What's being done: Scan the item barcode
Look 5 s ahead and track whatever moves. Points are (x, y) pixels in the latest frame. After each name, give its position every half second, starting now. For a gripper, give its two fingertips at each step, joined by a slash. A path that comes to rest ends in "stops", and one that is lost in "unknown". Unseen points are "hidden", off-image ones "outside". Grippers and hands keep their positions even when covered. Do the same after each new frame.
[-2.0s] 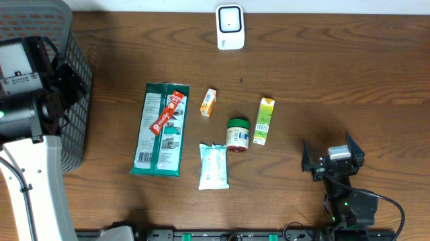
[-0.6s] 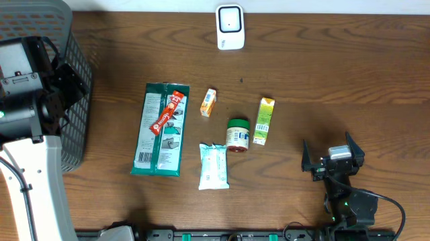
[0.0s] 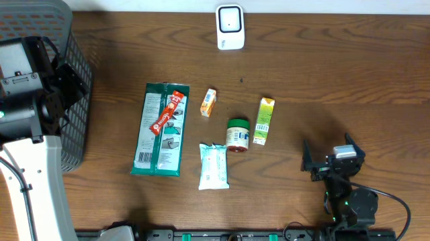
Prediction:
robot's right gripper: (305, 140)/(342, 135) (334, 123)/(380, 120) (311, 100)/(350, 98) (289, 103)/(304, 106) (262, 110)/(286, 113) (233, 119)/(255, 119) (219, 119)/(242, 117) (217, 116)/(241, 114) (229, 110)/(255, 110) (244, 109)/(270, 110) (243, 108)/(270, 110)

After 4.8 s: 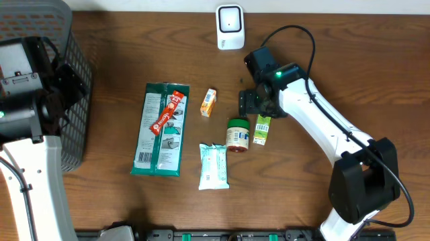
green and yellow juice carton: (264, 121) (264, 121) (264, 121) (264, 121) (264, 121) (264, 121) (274, 108) (285, 82) (303, 54) (304, 55) (310, 52)
robot's right gripper: (243, 110)/(270, 111) (247, 100)/(274, 104) (257, 94)/(283, 102) (256, 102)/(279, 109) (259, 102)/(274, 106) (262, 106)/(269, 108) (271, 93)/(279, 94) (283, 65)/(292, 67) (303, 42)/(312, 44) (305, 46)/(314, 48) (310, 39)/(318, 44)

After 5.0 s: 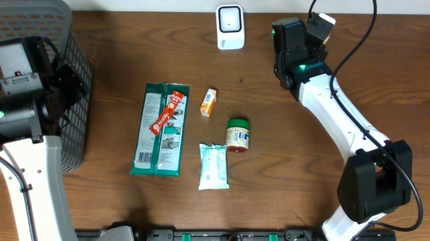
green and yellow juice carton: (310, 52) (288, 63) (281, 69) (279, 77) (279, 78) hidden hidden (282, 90) stops
robot's right gripper: (310, 39)/(318, 44) (285, 55)/(294, 59) (273, 59)/(282, 60) (274, 71)/(282, 72) (273, 72)/(284, 73) (274, 78)/(293, 80) (268, 84)/(302, 84) (303, 56)/(341, 66) (299, 39)/(323, 56) (282, 64)/(301, 79) (287, 63)/(307, 77)

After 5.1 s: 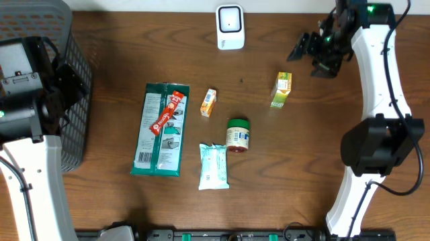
green and yellow juice carton: (282, 90) (282, 90) (282, 90) (280, 90) (281, 68) (279, 70) (276, 71) (273, 70) (277, 62) (276, 71) (275, 82)
robot's right gripper: (288, 58)/(310, 71) (278, 64)/(304, 73) (273, 75)/(290, 79) (277, 80)/(286, 81) (279, 58)/(287, 59) (275, 63)/(283, 64) (277, 80)/(286, 81) (269, 61)/(277, 62) (273, 52)/(281, 53) (276, 66)/(284, 67) (272, 98)/(280, 98)

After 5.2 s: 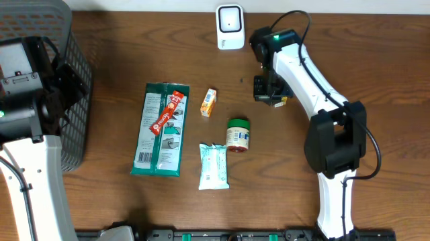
green and yellow juice carton: (275, 86) (275, 85) (275, 84) (275, 84) (274, 65) (262, 28) (244, 16) (237, 25) (239, 28) (240, 31) (264, 46)
robot's right gripper: (271, 104)/(271, 104) (262, 85)/(286, 83) (271, 73)/(287, 71) (268, 88)/(280, 86) (270, 72)/(276, 71) (259, 14)/(267, 13) (236, 24)/(242, 23) (231, 27)/(237, 27) (231, 33)/(237, 32) (231, 33)/(237, 32) (255, 30)/(262, 28)

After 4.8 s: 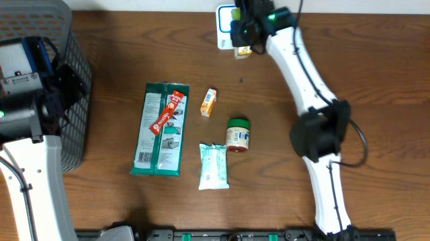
green and yellow juice carton: (241, 33) (298, 67) (354, 101) (399, 129) (394, 127) (382, 122) stops
robot's right gripper: (236, 36)/(241, 35) (322, 35)/(331, 34) (384, 93)/(391, 94) (384, 122)/(411, 133) (369, 103)/(400, 118) (352, 92)/(375, 112) (310, 89)/(334, 103) (246, 113)/(273, 115) (221, 127)/(253, 122) (219, 119)/(250, 120) (224, 123)/(247, 126)

